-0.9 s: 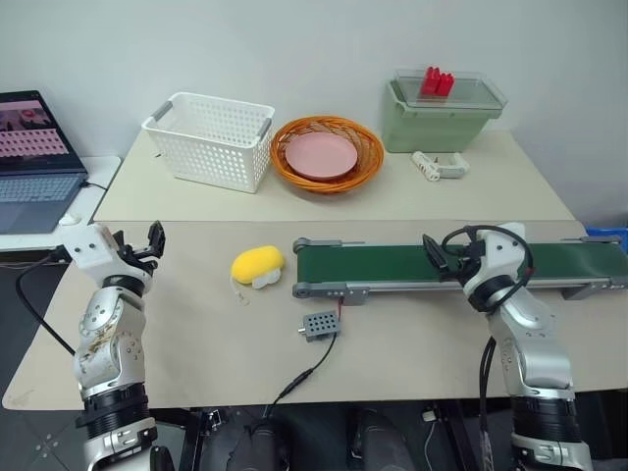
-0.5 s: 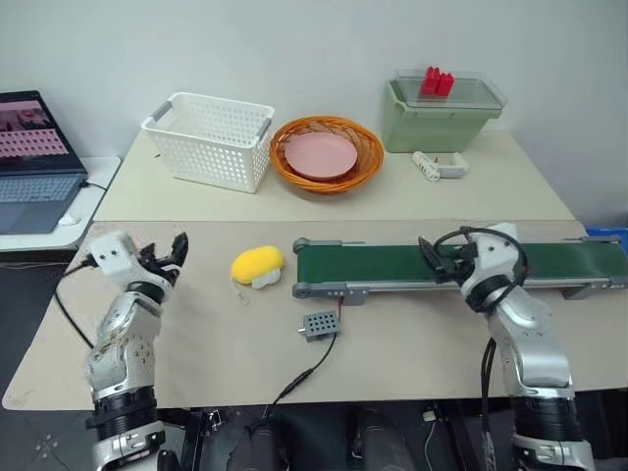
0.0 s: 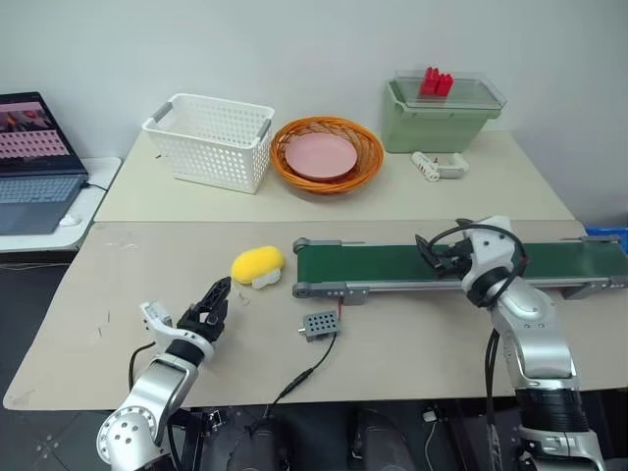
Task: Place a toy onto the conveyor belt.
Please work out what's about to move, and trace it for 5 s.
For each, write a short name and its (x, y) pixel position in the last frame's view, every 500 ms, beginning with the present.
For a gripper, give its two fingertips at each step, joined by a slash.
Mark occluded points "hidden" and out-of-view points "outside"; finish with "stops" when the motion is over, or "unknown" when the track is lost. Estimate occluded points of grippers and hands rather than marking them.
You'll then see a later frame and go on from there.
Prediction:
yellow plush bee toy: (258, 266) (261, 266) (267, 262) (275, 255) (271, 248) (274, 248) (299, 254) (324, 261) (340, 265) (352, 259) (353, 257)
left gripper: (230, 278)/(225, 299) (245, 270)/(246, 294) (254, 258)/(255, 282) (264, 245)/(266, 268) (264, 241)/(267, 258) (267, 250)/(270, 253) (292, 256)/(292, 254) (317, 262)/(313, 256) (332, 268)/(327, 253) (334, 271)/(342, 247) (329, 268)/(341, 239)
right gripper: (416, 235)/(456, 220) (355, 310)/(374, 261) (350, 314)/(359, 268) (344, 322)/(346, 276) (337, 325)/(340, 277) (337, 320)/(342, 273) (338, 314)/(346, 269) (340, 308)/(349, 265) (343, 304)/(355, 260) stops

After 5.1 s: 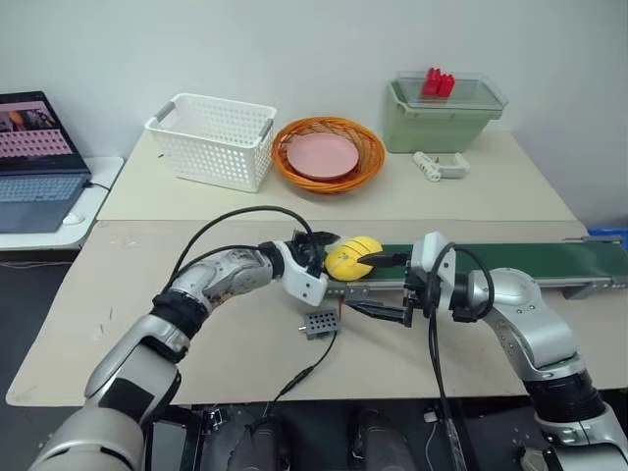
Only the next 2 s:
yellow plush bee toy: (352, 257) (400, 257) (449, 257) (496, 257) (542, 257)
left gripper: (328, 267)/(339, 237) (272, 225)/(263, 213) (217, 183)/(186, 188) (150, 200)/(113, 210) (145, 217)/(108, 226)
right gripper: (344, 302)/(357, 260) (352, 289)/(369, 250) (360, 275)/(380, 240) (396, 242)/(430, 222) (415, 237)/(456, 225)

